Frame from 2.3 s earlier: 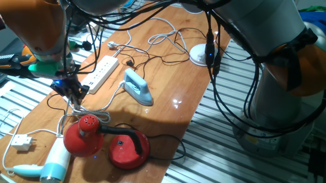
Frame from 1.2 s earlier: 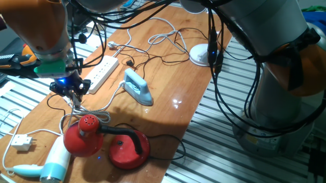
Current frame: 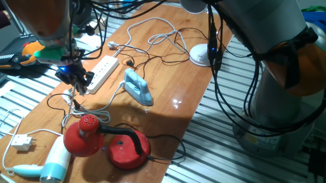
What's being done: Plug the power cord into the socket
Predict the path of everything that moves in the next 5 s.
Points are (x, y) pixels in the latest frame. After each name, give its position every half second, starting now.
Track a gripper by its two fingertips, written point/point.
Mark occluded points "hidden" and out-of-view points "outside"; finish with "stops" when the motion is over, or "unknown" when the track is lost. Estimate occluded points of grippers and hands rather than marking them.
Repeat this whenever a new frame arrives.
white power plug: (81, 90) (80, 90) (77, 86) (73, 82) (70, 80) (66, 82) (64, 82) (66, 79) (70, 75) (74, 71) (77, 70)
gripper: (79, 88)/(84, 89) (79, 87)/(83, 88) (75, 83)/(79, 83) (71, 79)/(75, 79) (69, 79)/(73, 79) (65, 80)/(69, 81) (63, 79)/(68, 80) (65, 76)/(69, 76) (68, 72)/(73, 72) (72, 69)/(77, 69) (77, 67)/(81, 68)

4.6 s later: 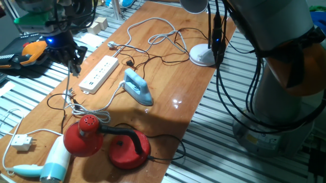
white power plug: (75, 71) (78, 69) (79, 70) (81, 71) (83, 74) (87, 76) (89, 76) (89, 76) (89, 76) (92, 71) (93, 69)
gripper: (73, 69)/(78, 69) (77, 67)/(82, 67) (77, 67)/(82, 68) (79, 69)/(83, 70) (81, 72)/(85, 73) (85, 75)/(89, 75) (88, 76)/(92, 76) (88, 76)/(92, 76) (88, 75)/(92, 76) (91, 69)/(94, 70) (95, 68)/(98, 69)

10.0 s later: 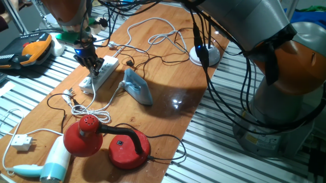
gripper: (92, 72)/(96, 73) (93, 73)/(96, 74) (93, 74)/(96, 75) (92, 74)/(98, 75) (88, 70)/(100, 74) (86, 66)/(100, 70) (85, 62)/(99, 65) (82, 60)/(97, 62) (78, 63)/(94, 65) (77, 70)/(91, 73) (78, 75)/(89, 76)

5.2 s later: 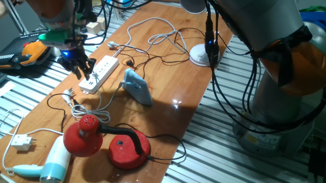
gripper: (79, 76)/(87, 77) (81, 82)/(83, 82) (81, 84)/(83, 85) (81, 88)/(84, 88) (82, 90)/(84, 90) (77, 91)/(88, 91) (72, 91)/(90, 92) (71, 94)/(89, 95) (73, 95)/(88, 96) stops

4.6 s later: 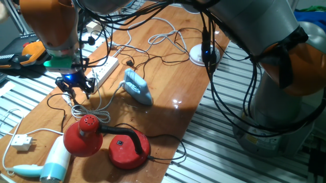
gripper: (74, 96)/(87, 96) (74, 96)/(86, 96) (74, 96)/(87, 95) (72, 96)/(85, 95) (70, 97)/(83, 96) (69, 98)/(82, 98) (69, 102)/(81, 101) (69, 102)/(81, 102) (72, 103)/(79, 103) (71, 103)/(80, 103) (68, 103)/(80, 103)

